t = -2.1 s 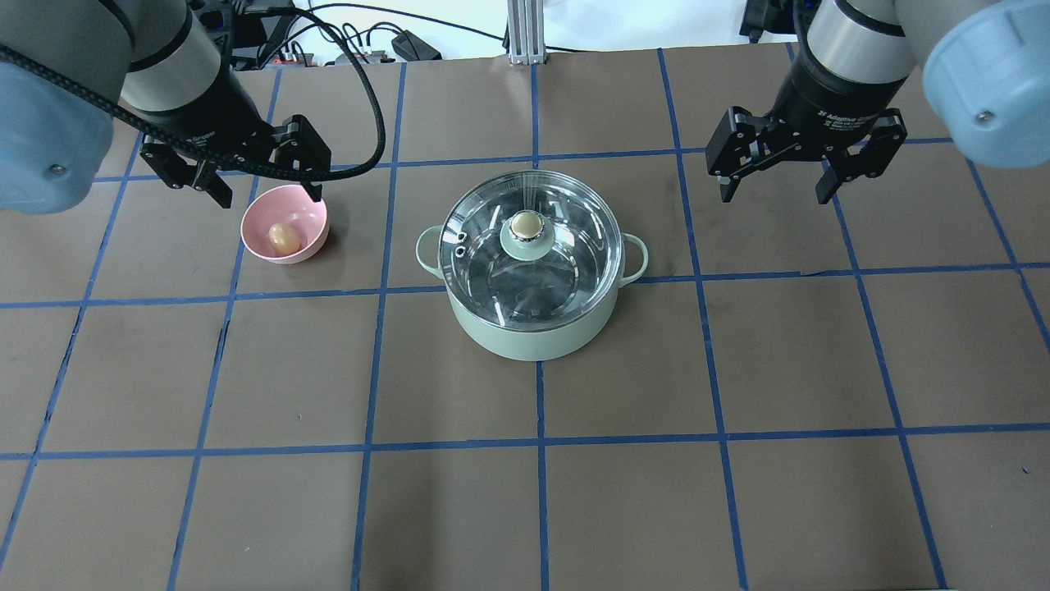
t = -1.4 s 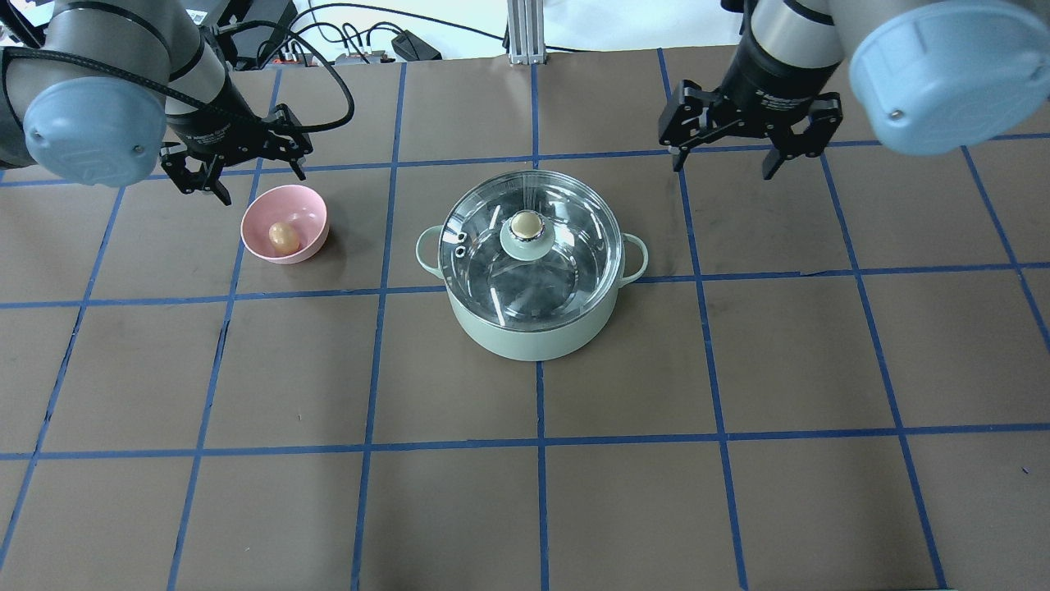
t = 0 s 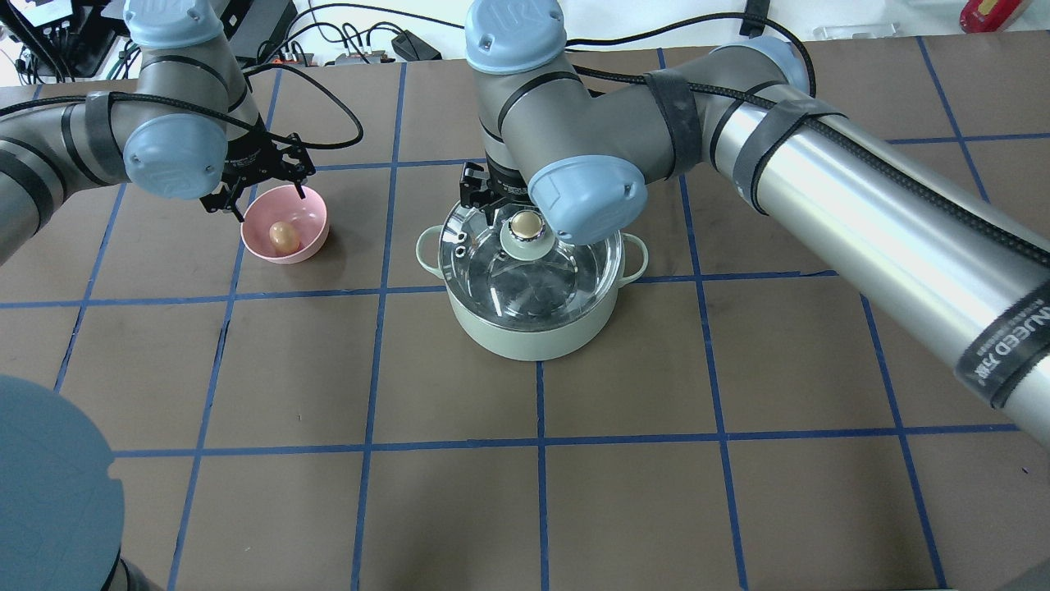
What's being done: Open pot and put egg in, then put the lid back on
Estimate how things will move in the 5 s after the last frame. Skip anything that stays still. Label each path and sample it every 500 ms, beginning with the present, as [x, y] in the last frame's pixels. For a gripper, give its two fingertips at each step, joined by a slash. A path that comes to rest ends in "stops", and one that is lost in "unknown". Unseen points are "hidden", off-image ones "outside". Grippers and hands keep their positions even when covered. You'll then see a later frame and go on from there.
glass pot lid: [532, 248] [532, 248] [532, 248] [539, 238] [590, 218] [666, 203] [730, 195] [735, 195] [749, 194] [775, 200] [779, 204]
robot's left gripper: [244, 217]/[299, 195] [253, 228]/[303, 204] [257, 228]/[306, 204] [263, 227]/[305, 206] [267, 232]/[308, 212] [270, 234]/[307, 217] [270, 238]/[308, 221] [272, 244]/[310, 226] [275, 249]/[312, 231] [278, 251]/[313, 235] [284, 251]/[308, 240]
robot's right gripper: [493, 218]/[560, 228] [495, 222]/[557, 230] [508, 226]/[544, 230] [511, 218]/[547, 222] [556, 192]/[595, 197] [650, 170]/[693, 174] [705, 164]/[751, 166] [712, 165]/[758, 166] [720, 162]/[766, 163] [754, 170]/[802, 170] [759, 175]/[807, 175]

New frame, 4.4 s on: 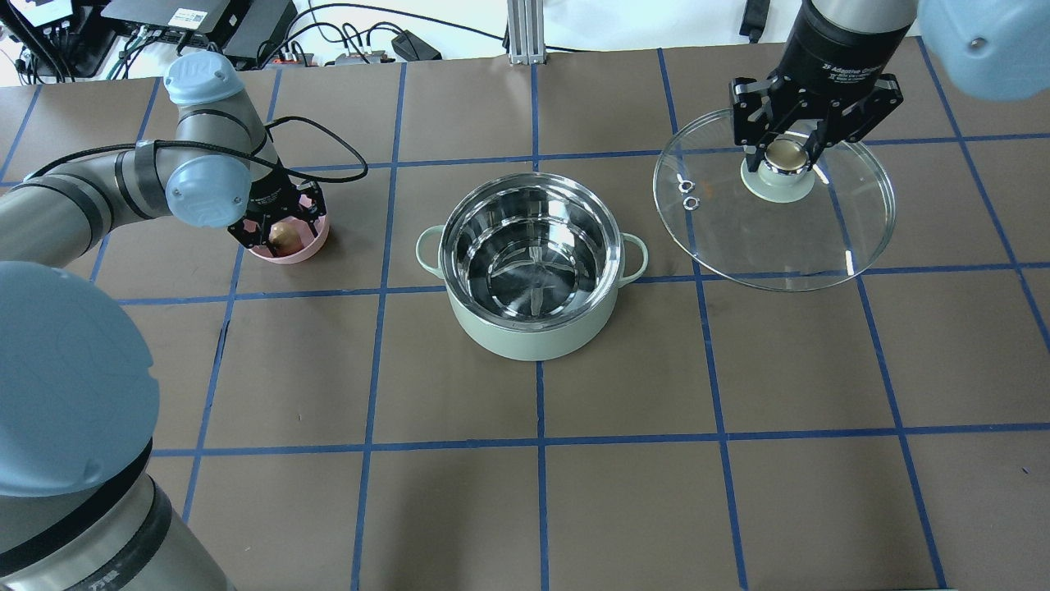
brown egg: [284, 238] [285, 237] [287, 236] [277, 219] [307, 182] [411, 186] [493, 222] [524, 249] [526, 255] [528, 261] [528, 265]
robot's left gripper: [277, 251]/[314, 234] [282, 251]/[310, 238] [284, 255]/[307, 245] [273, 242]/[297, 231] [292, 199]/[318, 186] [409, 196]/[438, 183] [497, 244]/[526, 232] [515, 270]/[542, 259] [517, 278]/[543, 267] stops

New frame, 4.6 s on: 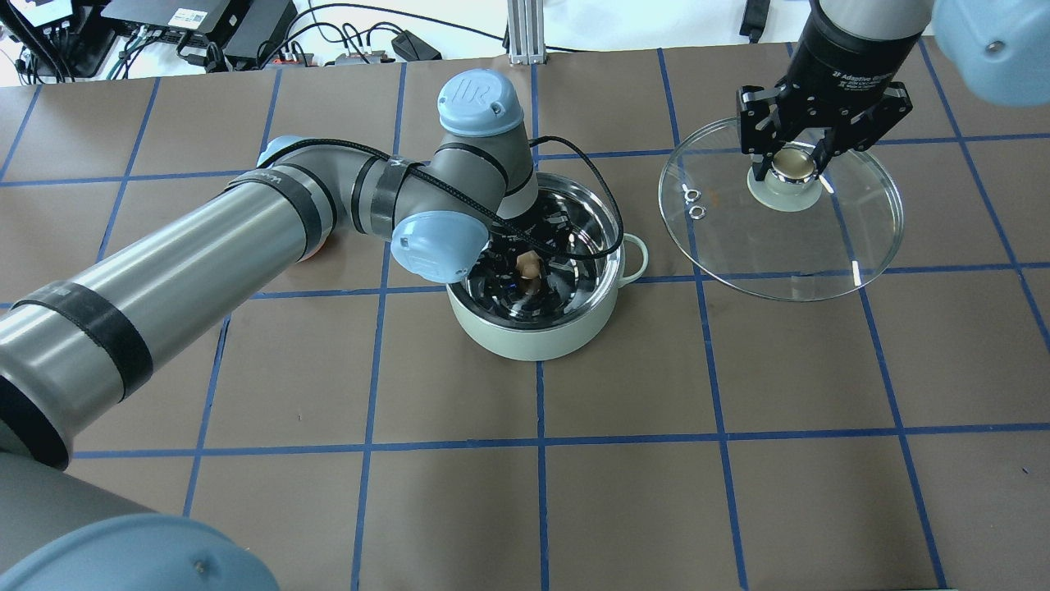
glass pot lid: [781, 207] [781, 208] [781, 209] [781, 209] [778, 209] [765, 208] [726, 208] [657, 212] [588, 216] [559, 223] [544, 231]
brown egg: [528, 263] [527, 265] [527, 268] [515, 254] [505, 239] stops
robot's left gripper: [518, 280]/[544, 270] [518, 283]/[544, 273] [519, 286]/[543, 277] [513, 283]/[550, 269] [502, 248]/[559, 227] [468, 206]/[535, 189] [358, 169]/[431, 164] [311, 163]/[392, 162] [301, 170]/[382, 178] [283, 186]/[364, 193] [278, 188]/[357, 187]
robot's right gripper: [759, 177]/[806, 177] [758, 177]/[806, 177] [758, 177]/[806, 177] [758, 177]/[806, 177] [757, 177]/[805, 177] [747, 179]/[794, 178] [716, 175]/[762, 175] [642, 173]/[685, 174] [565, 181]/[604, 184] [530, 191]/[568, 194] [514, 200]/[551, 203]

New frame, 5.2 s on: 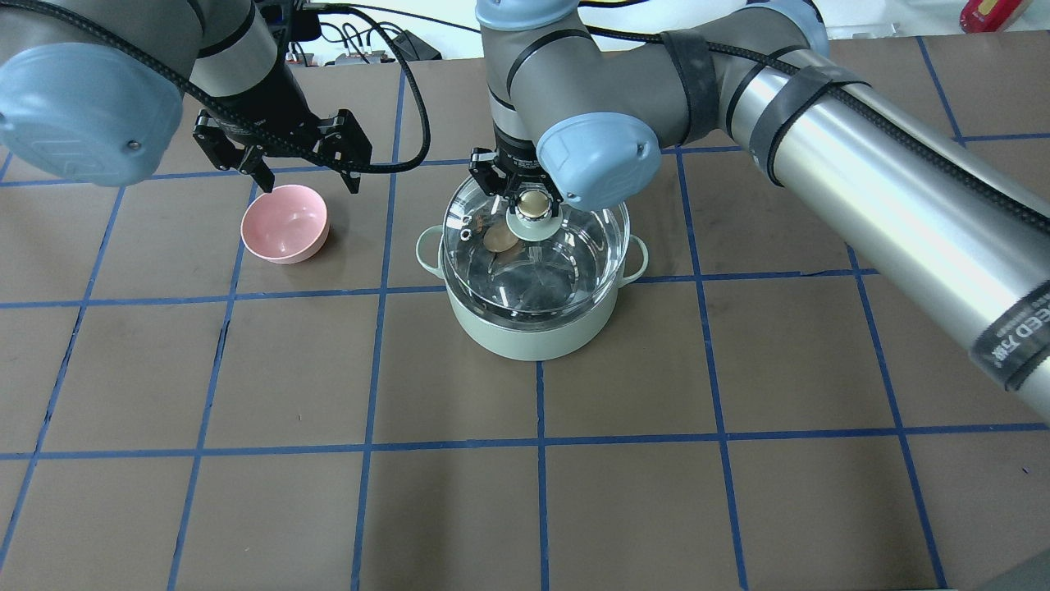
robot's right gripper: [515, 205]/[551, 209] [513, 216]/[550, 219] [511, 214]/[547, 216] [511, 218]/[547, 220] [511, 219]/[547, 222] [506, 222]/[543, 225] [506, 225]/[542, 228] [507, 225]/[542, 228] [507, 228]/[542, 231] [498, 228]/[552, 232] [504, 207]/[573, 214]

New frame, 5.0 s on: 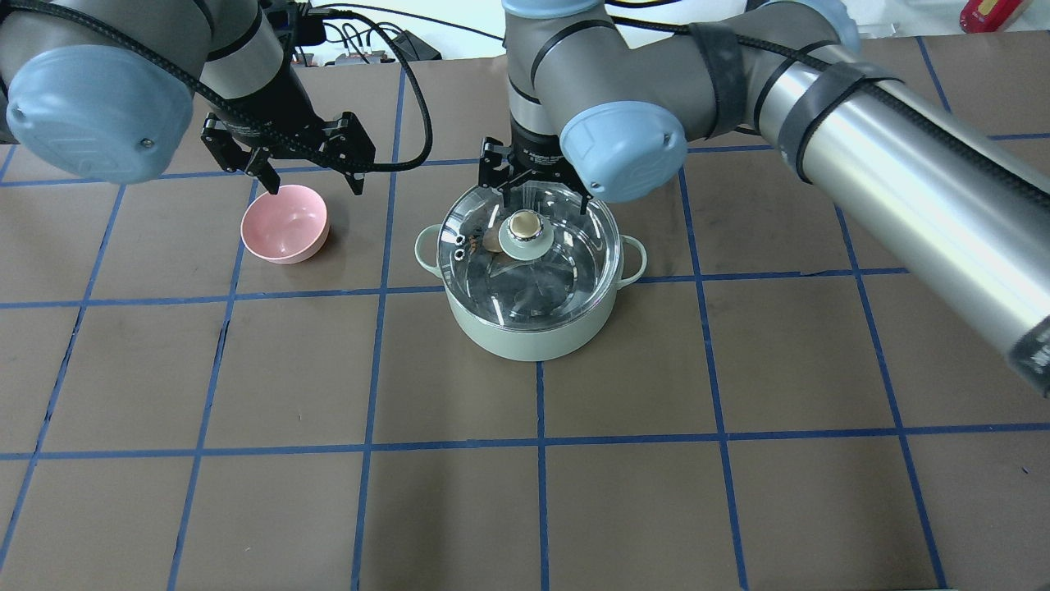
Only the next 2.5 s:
robot's right gripper: [504, 207]/[573, 214] [596, 165]/[673, 176] [719, 178]/[807, 188] [741, 213]/[830, 221] [727, 201]/[817, 209] [713, 196]/[802, 202]

